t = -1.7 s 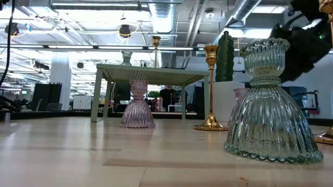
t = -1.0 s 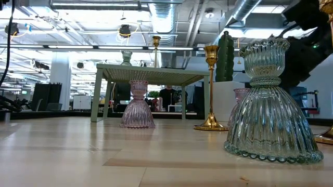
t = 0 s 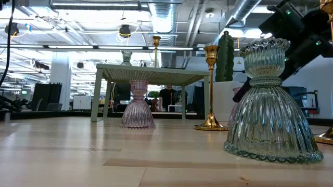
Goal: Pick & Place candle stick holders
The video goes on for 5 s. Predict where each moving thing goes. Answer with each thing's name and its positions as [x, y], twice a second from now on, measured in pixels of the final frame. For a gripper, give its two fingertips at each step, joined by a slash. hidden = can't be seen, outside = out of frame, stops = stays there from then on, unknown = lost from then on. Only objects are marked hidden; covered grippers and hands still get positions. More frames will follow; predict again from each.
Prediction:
pink glass candle holder: [242, 108] [235, 93] [229, 78] [211, 53] [192, 36] [177, 52] [174, 64] [177, 67] stops
right gripper: [236, 101]/[233, 99] [229, 85]/[226, 83] [222, 68]/[220, 68] [205, 42]/[205, 42] [188, 24]/[188, 25] [172, 43]/[173, 44] [169, 58]/[171, 58] [174, 60]/[174, 59] [180, 56]/[178, 53] [187, 52]/[181, 48] [207, 33]/[204, 28]

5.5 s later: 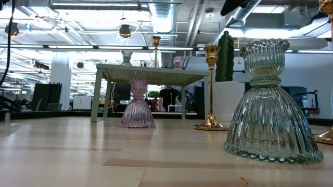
gold metal candlestick: [211, 88] [211, 88] [211, 88] [211, 88] [211, 88] [211, 88] [211, 87] [211, 86] [209, 86] [199, 79] [185, 69]
right gripper: [223, 15]/[221, 14] [257, 25]/[254, 23] [286, 58]/[280, 55] [278, 67]/[267, 65] [266, 78]/[249, 77] [244, 92]/[220, 93] [240, 110]/[213, 110] [226, 105]/[206, 103] [208, 96]/[203, 96] [192, 86]/[193, 88] [177, 76]/[179, 77]
left gripper: outside [67, 0]/[58, 4] [69, 0]/[59, 4] [74, 1]/[62, 5] [79, 1]/[65, 6] stops

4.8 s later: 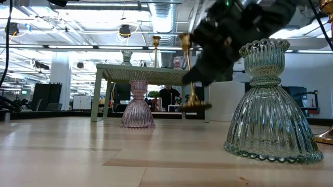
gold metal candlestick: [191, 73] [177, 63] [163, 52] [148, 42] [150, 44] [151, 47] [148, 48] stops
right gripper: [183, 80]/[184, 82] [169, 69]/[171, 71] [156, 59]/[157, 60] [143, 48]/[144, 49] [145, 50]/[146, 50] [146, 52]/[147, 53] [144, 57]/[145, 57] [152, 52]/[149, 49] [203, 34]/[198, 32] [255, 35]/[243, 29] [291, 66]/[279, 55]

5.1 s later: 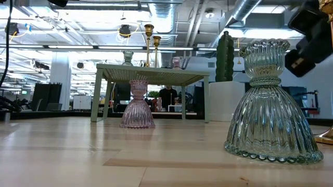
gold metal candlestick: [332, 71] [332, 71] [332, 71] [332, 71] [332, 70] [329, 66] [320, 55] [250, 30] [196, 29] [175, 35] [169, 44]
right gripper: [298, 74]/[286, 61] [324, 94]/[301, 81] [332, 79]/[314, 63] [332, 89]/[315, 75] [325, 92]/[304, 77] [314, 87]/[294, 75] [300, 66]/[290, 65] [236, 25]/[236, 27] [189, 26]/[190, 27] [169, 35]/[171, 36] [164, 46]/[165, 47]

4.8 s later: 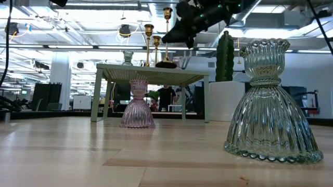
gold metal candlestick: [167, 38] [168, 46] stops
right gripper: [162, 39]/[163, 41] [164, 49]/[165, 50] [164, 49]/[164, 48] [174, 46]/[170, 41] [187, 35]/[183, 34] [217, 34]/[213, 33] [271, 51]/[261, 62] [282, 83]/[266, 86] [290, 74]/[245, 77] [277, 51]/[230, 82] [264, 48]/[226, 79]
left gripper: [76, 0]/[64, 6] [76, 0]/[64, 6] [76, 0]/[64, 6] [76, 0]/[64, 6] [79, 4]/[64, 9] [78, 9]/[64, 13] [79, 6]/[65, 11] stops

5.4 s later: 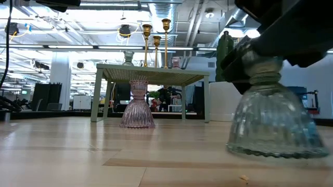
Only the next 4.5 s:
green glass candle holder: [272, 98] [232, 62] [191, 29] [159, 23] [140, 27] [139, 24] [137, 21] [136, 19] [136, 22] [136, 24]
right gripper: [252, 46]/[223, 76] [217, 20]/[198, 43] [181, 0]/[171, 14] [153, 1]/[148, 12] [127, 5]/[129, 18] [129, 3]/[130, 14] [131, 2]/[131, 10] [134, 0]/[133, 7] [138, 0]/[134, 6] [142, 0]/[136, 4]
left gripper: [80, 4]/[65, 11] [88, 11]/[69, 16] [103, 28]/[76, 28] [102, 30]/[91, 15] [118, 19]/[96, 25] [130, 22]/[117, 31] [142, 24]/[137, 37] [151, 26]/[154, 42] stops

